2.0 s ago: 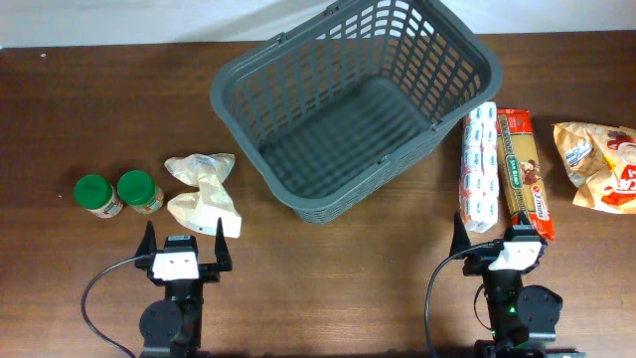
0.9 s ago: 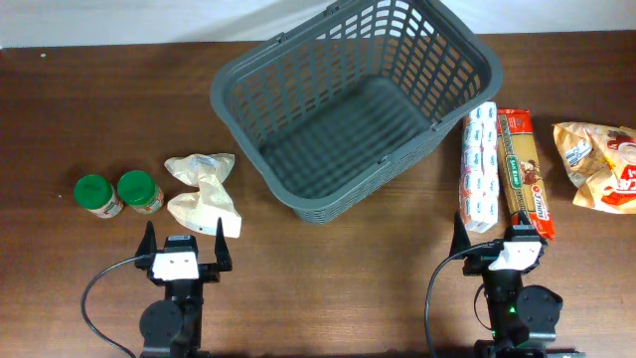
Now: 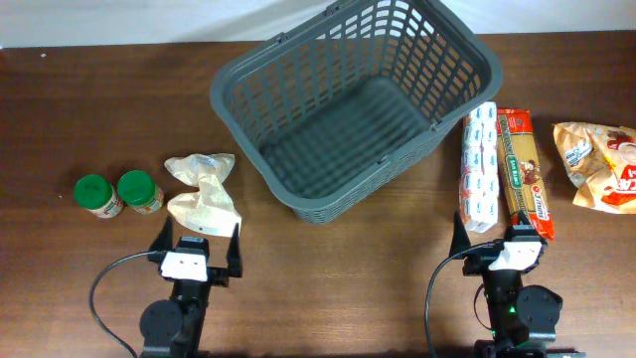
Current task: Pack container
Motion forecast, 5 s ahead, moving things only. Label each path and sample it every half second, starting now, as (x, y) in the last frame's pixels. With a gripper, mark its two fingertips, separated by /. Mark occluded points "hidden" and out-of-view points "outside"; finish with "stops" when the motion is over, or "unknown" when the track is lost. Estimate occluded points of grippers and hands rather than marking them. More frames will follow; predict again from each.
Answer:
grey plastic basket: (356, 107) (356, 107) (356, 107) (356, 107) (356, 107) (356, 107) (356, 106) (358, 102) (366, 97) (376, 96) (378, 96)
robot's left gripper: (179, 219)/(233, 223) (203, 234)/(252, 245) (168, 221)/(227, 227) (158, 159)/(223, 166) (238, 196)/(238, 196) (314, 255)/(314, 255) (345, 239)/(345, 239) (338, 222)/(338, 222) (314, 202)/(314, 202) (297, 190)/(297, 190) (231, 180)/(239, 185)
robot's right gripper: (460, 213)/(514, 212) (436, 235)/(482, 229) (458, 211)/(513, 202) (486, 160)/(552, 149) (506, 134)/(519, 134) (489, 85)/(489, 85) (470, 87)/(470, 87) (462, 101)/(462, 101) (462, 120)/(462, 120) (460, 117)/(460, 117) (541, 72)/(541, 72)

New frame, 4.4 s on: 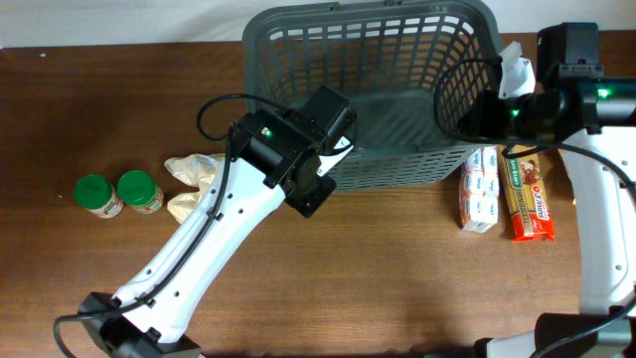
grey plastic basket: (376, 95) (377, 96) (379, 96) (370, 96) (355, 96) (343, 95) stops
robot's left gripper: (299, 189)/(299, 189) (260, 180)/(265, 183) (187, 181)/(198, 186) (189, 185)/(199, 190) (175, 185)/(211, 199) (158, 179)/(228, 204) stops
robot's right gripper: (461, 124)/(461, 124) (522, 73)/(522, 73) (537, 82)/(538, 82) (486, 85)/(486, 85) (505, 91)/(505, 91) outside outside (613, 154)/outside (578, 159)/(632, 164) (584, 150)/outside (582, 165)/(634, 170)

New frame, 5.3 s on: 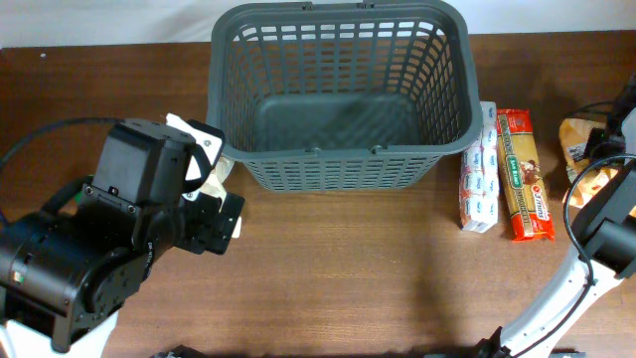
tan coffee mix bag: (604, 165) (603, 122) (602, 79) (520, 83) (426, 93) (367, 113) (358, 129) stops
robot's right gripper: (601, 170)/(615, 173) (602, 171)/(604, 172) (603, 88)/(606, 89) (497, 18)/(501, 17) (387, 65)/(389, 64) (368, 98)/(384, 93) (386, 76)/(411, 68) (608, 37)/outside (546, 99)/(583, 111) (506, 140)/(540, 150) (511, 164)/(524, 166)

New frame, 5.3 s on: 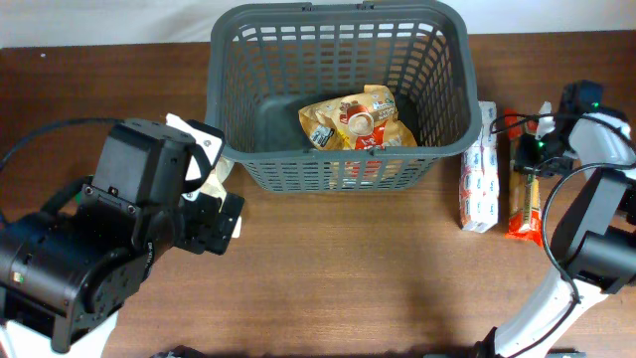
red-ended spaghetti packet: (524, 177) (528, 111) (415, 85) (355, 95) (333, 98) (327, 92) stops
Kleenex tissue multipack: (479, 167) (479, 167) (479, 167) (479, 167) (479, 167) (479, 167) (479, 167) (479, 167) (478, 168) (511, 92) (442, 64)
robot's right gripper: (523, 168)/(525, 169) (584, 49)/(587, 50) (406, 52)/(409, 50) (335, 100)/(335, 97) (324, 84)/(324, 68) (359, 61)/(373, 40) (600, 37)/outside (480, 134)/(509, 146) (469, 170)/(472, 171) (572, 36)/(576, 38) (365, 66)/(367, 61)

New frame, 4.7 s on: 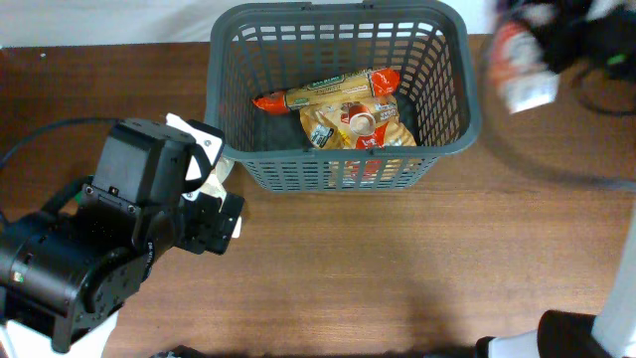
Kleenex tissue multipack: (521, 42) (373, 83) (338, 121) (329, 141) (320, 146) stops
robot's left gripper: (158, 179)/(228, 204) (158, 179)/(228, 204) (158, 179)/(228, 204) (158, 179)/(228, 204) (158, 178)/(228, 203) (161, 180)/(230, 205) (164, 169)/(234, 193) (126, 158)/(198, 163) (128, 156)/(182, 146) (175, 176)/(220, 170) (188, 206)/(219, 202)
robot's right gripper: (492, 8)/(496, 5) (342, 89)/(342, 84) (341, 130)/(344, 108) (406, 16)/outside outside (609, 89)/outside (605, 93)/outside stops

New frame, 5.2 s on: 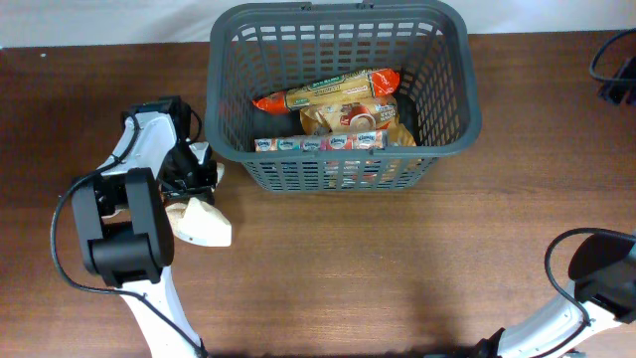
crumpled cream pouch: (198, 201) (183, 137) (173, 12) (215, 40) (258, 68) (300, 95) stops
robot's left gripper: (207, 203)/(208, 203) (192, 133)/(193, 133) outside (306, 14)/(306, 14) (304, 37)/(322, 85) (123, 18)/(194, 47) (97, 133)/(150, 122) (122, 174)/(168, 161) (127, 189)/(172, 179) (131, 201)/(173, 191) (122, 206)/(160, 195)

